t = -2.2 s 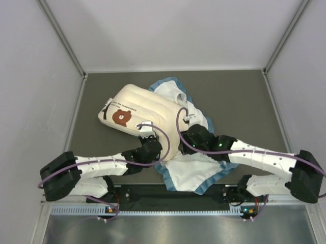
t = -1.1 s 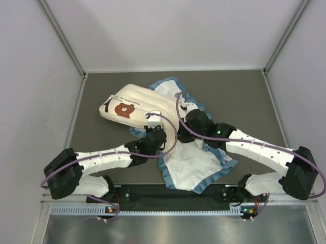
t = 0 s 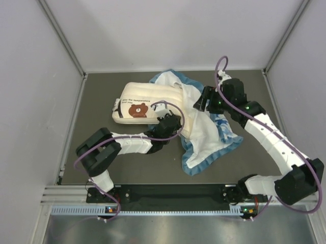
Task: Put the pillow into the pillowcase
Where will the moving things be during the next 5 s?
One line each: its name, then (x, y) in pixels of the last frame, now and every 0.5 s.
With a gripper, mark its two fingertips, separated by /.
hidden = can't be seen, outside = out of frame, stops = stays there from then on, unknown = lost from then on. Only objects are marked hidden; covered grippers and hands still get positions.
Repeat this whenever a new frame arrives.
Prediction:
cream pillow with bear print: (156, 106) (159, 106) (161, 105) (166, 102) (169, 102) (168, 106) (168, 106) (168, 106) (169, 103) (170, 101) (171, 99)
white pillowcase with blue trim: (203, 123) (202, 120) (201, 119) (202, 117) (209, 116) (211, 114) (211, 114) (211, 114) (209, 114) (206, 114) (205, 114)
robot's left gripper: (179, 117)/(179, 117) (182, 117)/(182, 117) (184, 113)/(184, 113) (192, 108)/(192, 108) (193, 115)/(200, 115) (155, 112)/(169, 108) (127, 132)/(138, 124) (120, 134)/(130, 125) (124, 138)/(133, 129) (143, 135)/(152, 128) (159, 125)/(166, 119)
robot's right gripper: (194, 106)/(205, 107) (197, 124)/(208, 123) (199, 135)/(199, 135) (195, 124)/(195, 124) (201, 115)/(211, 116) (199, 116)/(214, 114) (170, 128)/(183, 115) (166, 133)/(173, 118) (172, 116)/(172, 116) (179, 103)/(179, 103) (181, 103)/(181, 103)

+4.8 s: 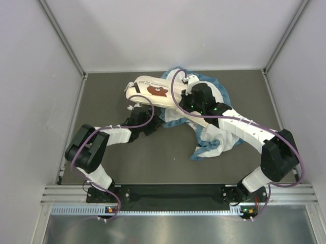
cream pillow with bear print: (170, 99) (173, 99) (177, 100) (173, 98) (167, 96) (156, 107) (155, 106) (149, 109) (143, 112) (139, 114) (138, 115)
white pillowcase with blue trim: (205, 114) (206, 114) (207, 115) (200, 117) (193, 119) (195, 119) (195, 119) (192, 120) (189, 121) stops
robot's left gripper: (156, 129)/(164, 122) (166, 118)/(168, 116) (162, 113)/(162, 113) (143, 101)/(143, 101) (133, 100)/(133, 100) (129, 115)/(129, 115) (127, 116)/(127, 116) (123, 117)/(123, 116) (117, 137)/(127, 131) (131, 142)/(138, 136) (150, 149)/(156, 145)
robot's right gripper: (180, 103)/(180, 103) (183, 102)/(183, 102) (186, 109)/(186, 109) (192, 113)/(192, 113) (181, 122)/(181, 122) (163, 138)/(175, 128) (178, 144)/(192, 134) (177, 128)/(177, 128) (172, 124)/(172, 124) stops

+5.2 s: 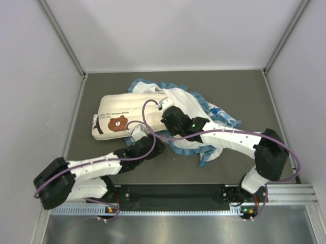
cream pillow with bear print: (138, 115) (138, 115) (139, 115) (136, 114) (133, 115) (137, 116) (139, 118) (139, 121) (139, 122) (137, 120) (139, 117)
white pillowcase with blue trim: (187, 121) (187, 121) (187, 120) (186, 121) (183, 122) (184, 123) (184, 125) (186, 126) (187, 127) (187, 130) (188, 135)
robot's left gripper: (158, 149)/(165, 145) (168, 139)/(177, 135) (169, 137)/(172, 136) (171, 141)/(171, 141) (162, 151)/(162, 151) (155, 150)/(155, 150) (160, 148)/(160, 148) (160, 142)/(160, 142) (162, 149)/(162, 149) (154, 145)/(154, 145) (143, 140)/(143, 140)
robot's right gripper: (170, 125)/(170, 125) (171, 125)/(171, 125) (172, 124)/(172, 124) (166, 127)/(166, 127) (161, 128)/(161, 128) (169, 124)/(170, 124) (178, 125)/(178, 125) (178, 126)/(187, 120) (161, 127)/(171, 117) (164, 128)/(164, 128) (172, 120)/(172, 120)

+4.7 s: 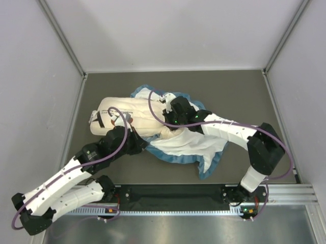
cream pillow with bear print: (137, 117) (141, 117) (142, 122) (143, 125) (143, 125) (143, 125) (143, 123) (143, 123) (143, 123) (145, 121) (149, 116)
white pillowcase with blue trim: (186, 133) (189, 136) (190, 137) (190, 137) (190, 137) (190, 136) (189, 135) (189, 135) (190, 135) (191, 133) (193, 124)
robot's left gripper: (147, 143)/(147, 143) (147, 141)/(148, 141) (142, 140)/(153, 138) (149, 138)/(160, 137) (152, 140)/(161, 138) (155, 139)/(163, 137) (164, 126)/(172, 124) (155, 131)/(164, 129) (161, 157)/(168, 156) (169, 153)/(176, 151) (181, 139)/(190, 136)
robot's right gripper: (168, 125)/(168, 124) (173, 123)/(185, 117) (185, 130)/(193, 126) (187, 143)/(195, 140) (183, 141)/(193, 137) (182, 142)/(182, 142) (171, 119)/(171, 119) (174, 140)/(183, 138) (175, 149)/(185, 144) (182, 146)/(182, 146) (182, 146)/(182, 146)

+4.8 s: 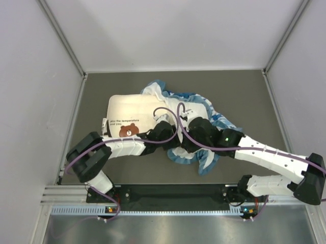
cream pillow with bear print: (148, 117) (152, 113) (155, 110) (155, 110) (155, 110) (160, 107) (165, 104) (166, 103) stops
white pillowcase with blue trim: (193, 126) (194, 119) (196, 112) (196, 112) (196, 112) (201, 113) (206, 114) stops
robot's left gripper: (176, 144)/(185, 141) (183, 124)/(193, 120) (171, 130)/(180, 127) (159, 134)/(169, 131) (167, 131)/(177, 129) (174, 128)/(185, 126) (175, 126)/(186, 123) (171, 137)/(181, 134) (157, 142)/(167, 138) (125, 139)/(134, 132) (126, 142)/(134, 135)
robot's right gripper: (181, 146)/(181, 146) (181, 139)/(181, 139) (191, 126)/(206, 123) (198, 123)/(205, 121) (198, 119)/(198, 119) (190, 128)/(190, 128) (198, 126)/(198, 126) (201, 124)/(212, 123) (183, 120)/(198, 112) (168, 126)/(182, 113) (164, 125)/(172, 111)

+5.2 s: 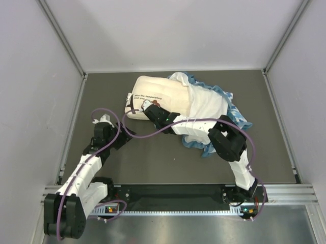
cream pillow with bear print: (168, 102) (172, 95) (175, 95) (181, 94) (168, 108) (162, 111) (161, 115) (161, 115) (160, 115) (159, 111) (166, 126)
white pillowcase with blue trim: (208, 114) (203, 116) (203, 116) (205, 119) (198, 126) (197, 129) (201, 130) (202, 131) (202, 131) (193, 117) (165, 86)
robot's left gripper: (127, 140)/(135, 134) (139, 139)/(146, 133) (155, 127)/(162, 122) (161, 120)/(161, 120) (140, 106)/(140, 106) (125, 101)/(125, 101) (126, 105)/(126, 105) (125, 105)/(125, 105) (125, 106)/(125, 106) (112, 75)/(112, 75) (111, 68)/(111, 68)
robot's right gripper: (170, 114)/(170, 114) (184, 102)/(184, 101) (187, 104)/(188, 104) (191, 104)/(192, 104) (182, 120)/(182, 120) (181, 132)/(182, 132) (182, 127)/(195, 121) (181, 101)/(196, 97) (182, 101)/(182, 101) (206, 65)/(206, 65) (210, 83)/(210, 83)

